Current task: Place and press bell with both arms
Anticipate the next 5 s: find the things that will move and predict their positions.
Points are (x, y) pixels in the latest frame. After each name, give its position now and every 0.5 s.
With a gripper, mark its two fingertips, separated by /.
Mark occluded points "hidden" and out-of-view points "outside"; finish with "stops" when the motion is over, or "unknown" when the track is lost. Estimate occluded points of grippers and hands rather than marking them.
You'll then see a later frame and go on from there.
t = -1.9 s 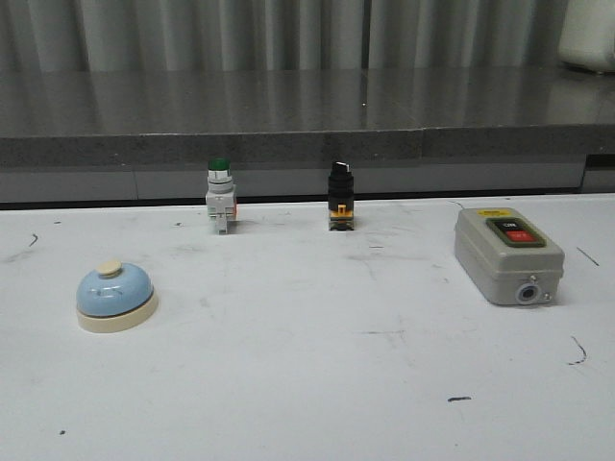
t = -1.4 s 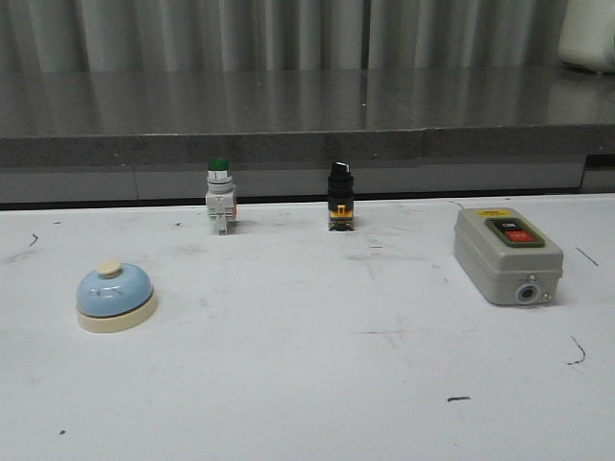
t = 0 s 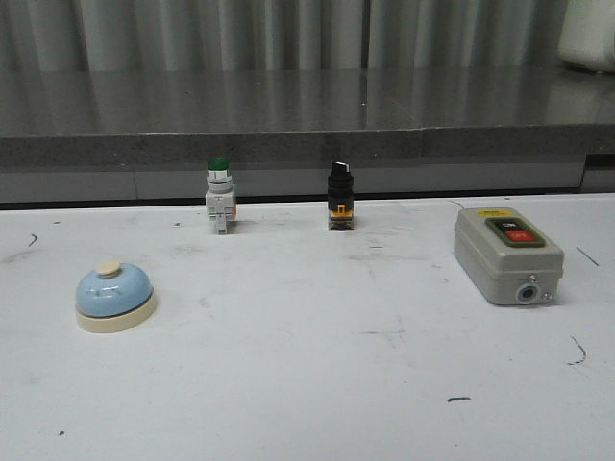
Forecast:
blue bell with cream base: (116, 298) (116, 298) (116, 298) (116, 298) (120, 290) (170, 256) (262, 267) (281, 277) stops
robot's left gripper: outside outside outside/(53, 168) (89, 269)/(155, 283) (98, 308)/(153, 324) (155, 252)/(197, 264) (260, 276)/(302, 294) (268, 259)/(316, 278) (161, 167)/(177, 170) outside outside

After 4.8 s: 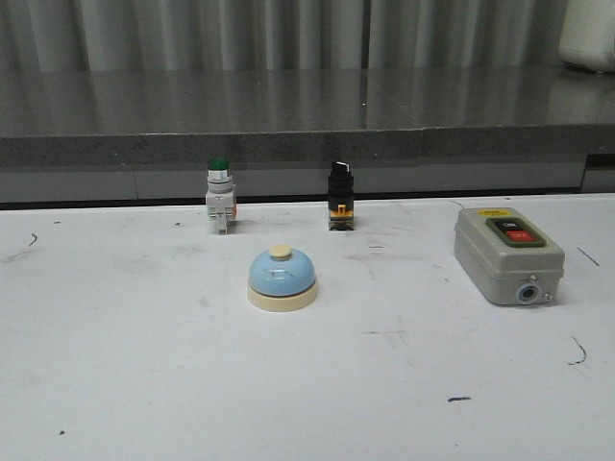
robot's right gripper: outside outside (507, 85)/(507, 85) (286, 183)/(286, 183) (271, 238)/(271, 238) (277, 143)/(277, 143) outside outside outside stops

